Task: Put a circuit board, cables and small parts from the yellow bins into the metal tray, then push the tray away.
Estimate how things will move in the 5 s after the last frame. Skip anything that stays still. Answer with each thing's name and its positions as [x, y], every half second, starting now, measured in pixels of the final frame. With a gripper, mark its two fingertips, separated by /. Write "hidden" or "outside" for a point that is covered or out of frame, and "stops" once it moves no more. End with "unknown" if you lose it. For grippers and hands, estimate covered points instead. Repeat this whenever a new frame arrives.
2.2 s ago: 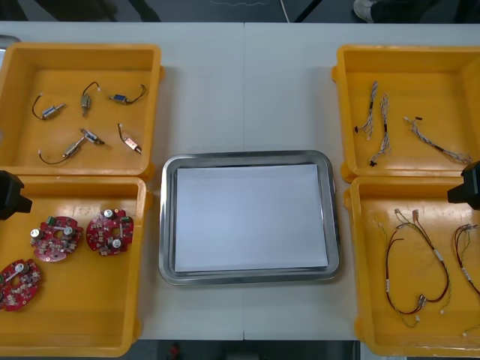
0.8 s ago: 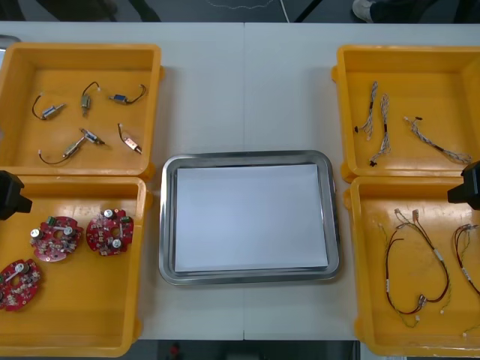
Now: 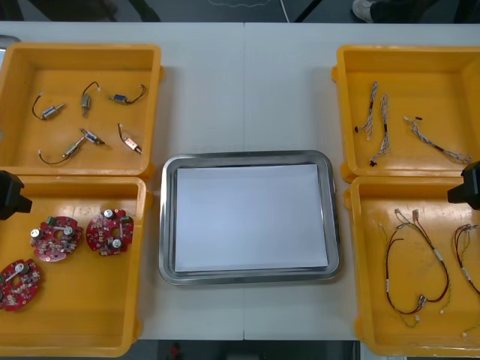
red circuit board: [17, 285] [17, 285] [17, 285] [17, 285] [17, 285] [17, 285] [17, 285] [17, 285] [17, 285] [15, 280] [10, 267]
red and black wire harness: [471, 276] [471, 276] [471, 276] [471, 276] [471, 276] [471, 276] [471, 276] [471, 276] [471, 276] [472, 267] [473, 243]
robot's left gripper: [27, 208]/outside [27, 208]/outside [27, 208]/outside [30, 217]/[1, 218] [30, 220]/[3, 224] [13, 242]/outside [10, 257]/outside [29, 264]/[5, 269] [35, 267]/[11, 272] [29, 269]/[22, 271] [20, 273]/[12, 274]
robot's right gripper: [449, 199]/[478, 202] [449, 199]/[478, 202] [449, 199]/[478, 202] [461, 211]/outside outside outside [468, 279]/outside [461, 285]/outside [453, 283]/[476, 279] [460, 275]/[461, 275] [470, 278]/[470, 278]

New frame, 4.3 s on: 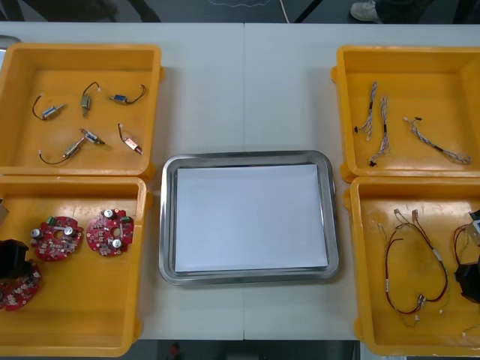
red circuit board: [17, 285] [12, 272] [7, 259] [1, 247] [51, 233] [116, 224] [170, 220] [196, 232] [202, 237] [206, 237] [206, 237]
red and black wire harness: [471, 276] [472, 253] [474, 229] [475, 205] [471, 180] [462, 195] [459, 198] [453, 195] [452, 194] [450, 194] [432, 196]
robot's left gripper: [28, 270]/[22, 271] [28, 268]/[21, 270] [6, 265]/outside outside [68, 224]/[61, 219] [137, 214]/[130, 210] [194, 217]/[187, 212] [213, 228]/[206, 224] [220, 233]/[213, 230] [233, 230]/[210, 221] [228, 216]/[204, 207]
robot's right gripper: [457, 276]/[464, 274] [460, 275]/[461, 275] outside outside outside [471, 202]/[472, 201] [466, 205]/[467, 204] [455, 202]/[456, 201] [456, 200]/[456, 199] [455, 200]/[456, 199] [437, 203]/[437, 202]

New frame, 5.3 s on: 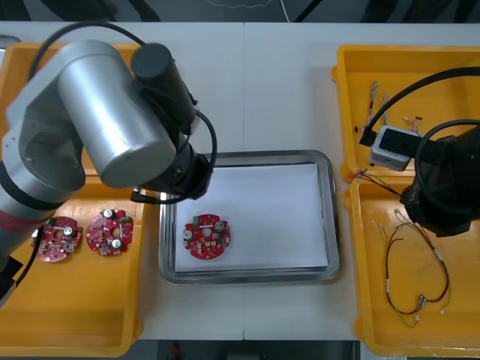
red and black wire harness: [405, 198] [344, 199] hidden hidden [289, 229] stops
robot's left gripper: [200, 189]/[173, 184] [139, 140]/[111, 140] [85, 125]/[58, 126] [53, 117]/[30, 111] [49, 112]/[28, 105] [59, 124]/[39, 115] [60, 121]/[40, 113] [69, 119]/[49, 111] [63, 116]/[56, 114] [59, 126]/[52, 124] [61, 112]/[53, 110]
robot's right gripper: [405, 200]/[405, 199] [332, 193]/[333, 193] [288, 200]/[288, 199] [283, 228]/[283, 227] [283, 241]/[283, 240] [285, 255]/[283, 231] [288, 247]/[288, 223] [298, 208]/[302, 182] [326, 151]/[336, 126] [393, 112]/[412, 93] [447, 113]/[471, 100]

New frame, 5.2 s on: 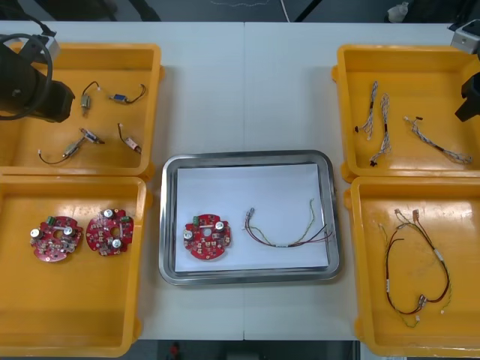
white twisted cable: [437, 142] [437, 142] [437, 142] [437, 142] [437, 142] [437, 142] [438, 140] [439, 125] [446, 101] [402, 117] [346, 145]
robot's left gripper: [66, 114]/[58, 113] [104, 129]/[95, 128] [165, 159]/[156, 158] [191, 179]/[183, 178] [195, 185]/[188, 184] [205, 187]/[183, 183] [194, 162]/[169, 162] [121, 139]/[97, 134] [77, 138]/[54, 133] [68, 137]/[49, 126] [74, 145]/[56, 135]
robot's right gripper: [459, 118]/outside [477, 122]/outside [476, 128]/outside [456, 132]/[471, 117] [442, 149]/[456, 135] [436, 163]/[449, 149] [440, 156]/[442, 154] [444, 141]/[444, 141] [470, 116]/[470, 116] [431, 91]/[431, 91] [345, 131]/[345, 130]

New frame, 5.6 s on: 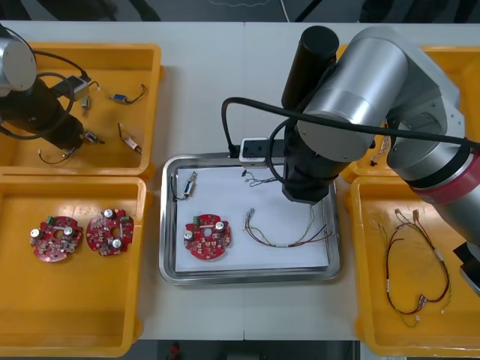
white twisted cable: [279, 178] [274, 186] [270, 192] stops
small solenoid with lead: [65, 151] [64, 151] [61, 150] [54, 141] [81, 139] [131, 142] [172, 165] [194, 182] [203, 190] stops
robot's left gripper: [80, 145]/[62, 135] [82, 155]/[65, 144] [76, 150]/[72, 147] [69, 141]/[64, 137] [86, 130]/[78, 129] [146, 119]/[138, 117] [188, 156]/[180, 154] [207, 175]/[200, 174] [220, 188]/[203, 185] [224, 188]/[201, 184] [191, 149]/[164, 151]
robot's right gripper: [294, 182]/[294, 181] [276, 196]/[276, 196] [281, 196]/[281, 192] [282, 208]/[283, 185] [284, 189]/[288, 164] [306, 158]/[319, 133] [378, 158]/[402, 143] [430, 172]/[459, 169] [464, 203]/outside [465, 204]/outside [454, 203]/outside

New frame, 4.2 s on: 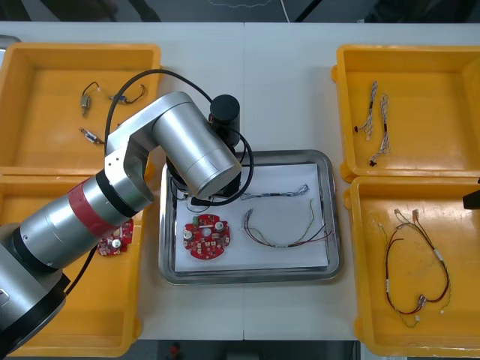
red circuit board: [206, 237] [206, 237] [206, 237] [206, 237] [206, 237] [206, 237] [206, 237] [206, 237] [206, 237] [206, 222] [205, 204]
red and black wire harness: [288, 228] [288, 228] [288, 228] [288, 228] [288, 228] hidden hidden [288, 228] [288, 228] [287, 214] [285, 196]
small solenoid with lead: [185, 186] [185, 186] [185, 186] [185, 186] [185, 186] [185, 186] [185, 186] [185, 186] [185, 186] [186, 173] [186, 156]
white twisted cable: [270, 192] [270, 192] [270, 192] [270, 192] hidden [270, 192] [270, 192] [270, 192] [270, 192] [269, 179] [268, 164]
small solenoid with lead: [206, 193] [206, 192] [206, 191] [206, 191] [206, 191] [206, 191] [206, 191] [206, 191] [206, 191] [206, 178] [207, 161]
metal tray with white liner: [249, 218] [249, 218] [249, 218] [249, 218] [249, 218] [249, 218] [249, 218] [249, 218] [249, 218] [248, 203] [247, 185]
robot's left gripper: [225, 188]/[202, 185] [220, 176]/[195, 174] [164, 132]/[137, 136] [83, 136]/[55, 137] [53, 146]/[25, 147] [48, 159]/[20, 161] [50, 172]/[23, 173] [51, 190]/[23, 190] [43, 189]/[15, 189] stops
robot's right gripper: [465, 204]/outside [463, 204]/outside [425, 213]/[453, 206] [343, 230]/[363, 210] [282, 246]/[292, 219] [262, 274]/[265, 246] [254, 291]/[255, 263] [251, 297]/[251, 270] [253, 291]/[253, 265] [252, 280]/[252, 271] [246, 256]/[246, 248]

